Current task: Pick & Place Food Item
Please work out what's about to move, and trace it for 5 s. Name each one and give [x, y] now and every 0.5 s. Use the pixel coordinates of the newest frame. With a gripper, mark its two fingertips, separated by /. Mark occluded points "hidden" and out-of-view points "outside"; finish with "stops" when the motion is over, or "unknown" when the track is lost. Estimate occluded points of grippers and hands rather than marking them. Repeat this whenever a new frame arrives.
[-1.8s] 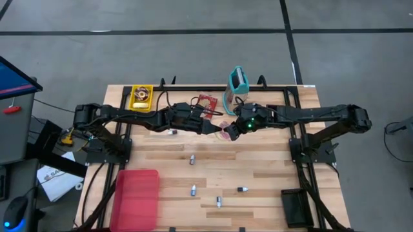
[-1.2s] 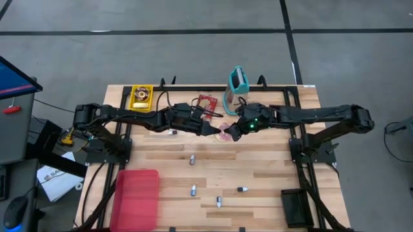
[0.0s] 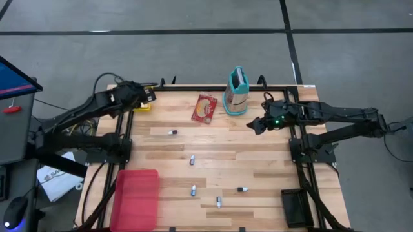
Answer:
robot's left gripper: [144, 96]/[147, 95] [144, 93]/[146, 90] [140, 89]/[141, 86] [139, 88]/[140, 85] [141, 88]/[142, 84] [140, 89]/[141, 85] [140, 90]/[143, 85] [138, 89]/[144, 85] [156, 88]/[160, 88] [164, 83]/[164, 83] [156, 90]/[156, 90]
robot's right gripper: [246, 125]/[252, 122] [247, 124]/[252, 122] [246, 127]/[252, 125] [246, 127]/[252, 125] [245, 127]/[251, 125] [244, 129]/[250, 128] stops

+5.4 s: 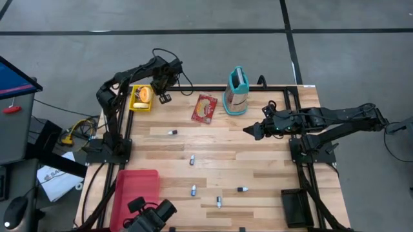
robot's left gripper: [156, 93]/[156, 93] [148, 90]/[148, 90] [151, 94]/[151, 94] [158, 96]/[158, 96] [146, 91]/[146, 91] [146, 88]/[146, 88] [158, 93]/[158, 93] [150, 92]/[150, 92] [146, 89]/[146, 89] [153, 89]/[153, 89] [144, 93]/[144, 93]

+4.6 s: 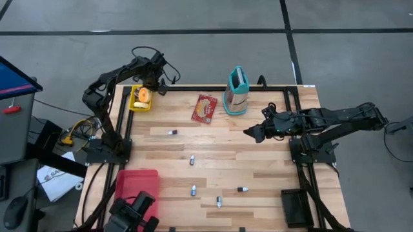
robot's left gripper: [153, 90]/[153, 90] [143, 92]/[143, 92] [148, 92]/[148, 92] [152, 85]/[159, 89] [151, 90]/[157, 94] [144, 94]/[149, 98] [140, 100]/[147, 103] [145, 95]/[153, 96] [145, 96]/[152, 97] [148, 95]/[149, 95] [149, 89]/[150, 89]

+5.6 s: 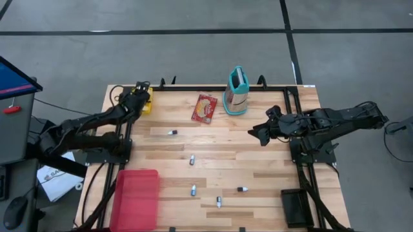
robot's left gripper: [142, 90]/[142, 90] [140, 91]/[141, 89] [147, 86]/[150, 82] [152, 62]/[152, 62] [147, 71]/[147, 71] [148, 80]/[148, 80] [144, 89]/[144, 89] [143, 100]/[143, 100] [172, 124]/[173, 124] [180, 129]/[183, 136] [178, 121]/[180, 129]
robot's right gripper: [248, 132]/[252, 128] [249, 131]/[253, 128] [249, 132]/[253, 128] [249, 131]/[253, 128] [250, 130]/[255, 128] [251, 130]/[256, 127] [251, 131]/[256, 129] [252, 134]/[256, 131] stops

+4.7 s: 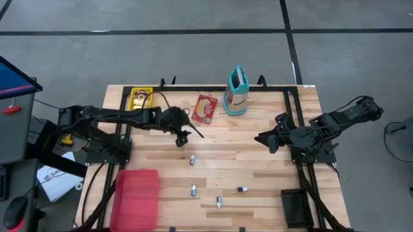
small dark bottle with white cap: [172, 132] hidden hidden hidden hidden hidden [207, 119] [220, 115] [231, 118] [237, 120] [237, 121]
robot's left gripper: [188, 123]/[191, 131] [175, 122]/[176, 130] [172, 127]/[173, 134] [174, 127]/[175, 134] [172, 128]/[173, 134] [173, 133]/[173, 137] [201, 129]/[202, 130] [222, 112]/[222, 112] [239, 120]/[239, 120] stops
robot's right gripper: [255, 138]/[258, 134] [254, 135]/[258, 132] [254, 132]/[258, 129] [254, 132]/[258, 129] [254, 132]/[258, 129] [254, 132]/[258, 130] [251, 139]/[253, 132] [246, 129]/[249, 116] [238, 130]/[242, 116] [236, 131]/[241, 112] [232, 132]/[237, 113]

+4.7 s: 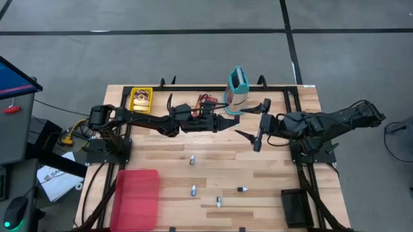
small dark bottle with white cap: [237, 120] [237, 122] [237, 123] [237, 123] [237, 123] [237, 122] [240, 121] [253, 134] [281, 169] [299, 200] hidden
robot's left gripper: [240, 122]/[239, 122] [240, 125]/[240, 125] [240, 126]/[240, 126] [240, 126]/[240, 126] [240, 126]/[240, 126] [240, 126]/[240, 126] [240, 127]/[239, 127] [229, 131]/[228, 135] [218, 117]/[216, 122] stops
robot's right gripper: [235, 130]/[240, 111] [231, 131]/[236, 112] [231, 132]/[235, 113] [232, 132]/[235, 116] [232, 132]/[234, 117] [232, 130]/[234, 118] [233, 128]/[235, 116] [249, 136]/[250, 125] [279, 177]/[278, 166] [296, 207]/[297, 195] [294, 216]/[297, 205]

